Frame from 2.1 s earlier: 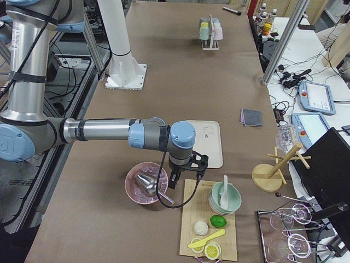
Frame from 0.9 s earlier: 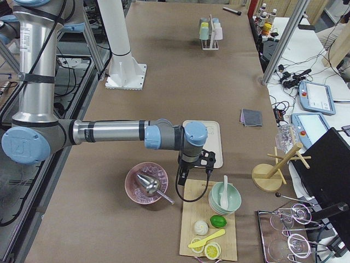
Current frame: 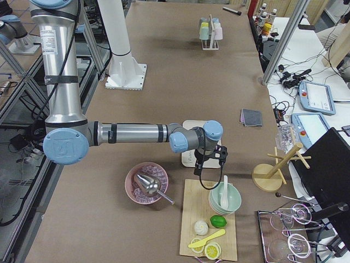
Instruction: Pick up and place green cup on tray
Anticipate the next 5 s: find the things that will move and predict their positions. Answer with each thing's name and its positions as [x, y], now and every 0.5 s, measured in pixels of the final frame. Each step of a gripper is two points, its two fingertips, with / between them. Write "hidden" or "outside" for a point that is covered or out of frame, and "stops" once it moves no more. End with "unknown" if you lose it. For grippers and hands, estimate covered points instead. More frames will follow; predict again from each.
cream rectangular tray: [202, 144] [202, 144] [202, 144] [202, 144] [202, 144] [202, 144] [202, 144] [204, 145] [206, 141] [207, 126] [207, 106]
robot's left gripper: outside outside outside [202, 6]/[203, 12] [198, 14]/[196, 19] [193, 25]/[185, 32] [196, 27]/[187, 33] [196, 29]/[189, 31] [195, 34]/[190, 32] [197, 36]/[193, 31] [201, 34]/[197, 29]
robot's right gripper: [198, 159]/[196, 174] [199, 155]/[197, 169] [198, 155]/[197, 168] [196, 159]/[194, 170] [193, 165]/[192, 171] [192, 167]/[191, 171] [192, 167]/[192, 171] [192, 167]/[192, 168] [194, 161]/[194, 162] [197, 142]/[197, 143] [199, 127]/[199, 128]

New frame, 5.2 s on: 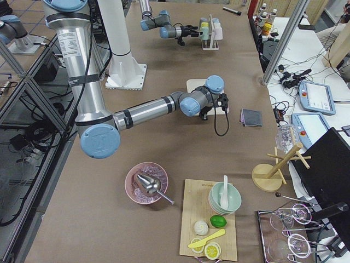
cream rectangular tray: [207, 96] [204, 82] [200, 71] [195, 72] [191, 72] stops
green cup: [204, 34] [204, 34] [204, 34] [204, 34] [204, 34] [204, 33] [204, 32] [205, 31] [205, 28] [205, 25] [204, 21]
robot's left gripper: [202, 35]/[198, 30] [205, 35]/[200, 31] [206, 36]/[201, 32] [207, 37]/[202, 33] [208, 37]/[203, 33] [209, 36]/[204, 31] [210, 37]/[205, 32] [210, 37]/[205, 32] [210, 36]/[206, 32] [210, 33]/[206, 30] [209, 26]/[206, 23]
robot's right gripper: [200, 117]/[201, 118] [198, 97]/[198, 98] [192, 84]/[191, 85] [185, 80]/[185, 81] [183, 81]/[183, 82] [189, 79]/[188, 87] [195, 86]/[196, 98] [194, 109]/[197, 123] [192, 135]/[193, 151] [189, 148]/[190, 165] [186, 156]/[185, 174]

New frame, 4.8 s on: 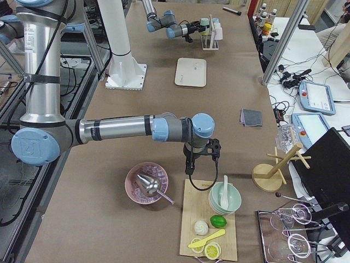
green cup: [205, 24] [204, 17] [203, 20] [203, 25] [199, 33] [194, 44] [190, 56] [190, 61] [189, 64] [189, 66] [190, 67]
robot's left gripper: [209, 29]/[206, 25] [209, 21]/[205, 18] [209, 14]/[206, 14] [209, 22]/[206, 27] [205, 35]/[200, 43] [198, 48]/[191, 54] [196, 62]/[188, 66] [194, 67]/[187, 70] [194, 70]/[186, 73] [194, 72]/[187, 75] [194, 73]/[187, 76]
robot's right gripper: [188, 153]/[188, 170] [184, 158]/[182, 176] [182, 160]/[180, 179] [181, 162]/[178, 180] [180, 163]/[176, 182] [179, 164]/[175, 183] [177, 165]/[173, 184] [176, 165]/[172, 184] stops

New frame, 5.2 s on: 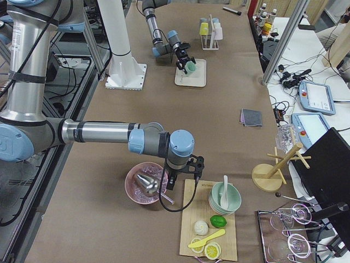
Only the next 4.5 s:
robot's left gripper: [195, 73]/[187, 76] [195, 72]/[186, 76] [196, 71]/[186, 74] [198, 65]/[188, 69] [208, 52]/[198, 57] [226, 36]/[219, 45] [236, 9]/[232, 18] outside/[220, 2] [201, 1]/[203, 5] [194, 0]/[196, 4]

